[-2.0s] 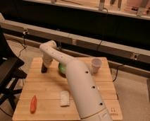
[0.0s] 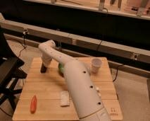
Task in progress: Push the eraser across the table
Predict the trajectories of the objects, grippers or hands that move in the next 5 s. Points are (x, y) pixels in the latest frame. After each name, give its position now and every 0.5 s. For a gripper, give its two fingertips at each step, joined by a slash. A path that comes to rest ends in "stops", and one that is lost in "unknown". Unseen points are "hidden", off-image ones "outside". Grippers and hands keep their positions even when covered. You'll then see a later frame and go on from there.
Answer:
robot's right gripper: (48, 68)/(46, 66) (48, 68)/(46, 66) (48, 68)/(46, 66) (48, 68)/(46, 66) (48, 68)/(46, 66) (49, 68)/(47, 66) (49, 67)/(47, 65) (50, 69)/(48, 67) (50, 69)/(48, 67) (51, 70)/(46, 65) (49, 68)/(48, 67)

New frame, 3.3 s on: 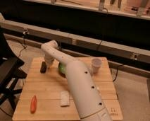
black eraser: (43, 67) (43, 67) (43, 68) (42, 68) (42, 68) (42, 68) (41, 68) stops
robot's right gripper: (50, 68)/(48, 66) (50, 69)/(48, 67) (51, 70)/(47, 66) (49, 69)/(47, 67) (48, 68)/(47, 67) (47, 68)/(47, 67) (46, 68)/(46, 67) (46, 68)/(45, 67) stops

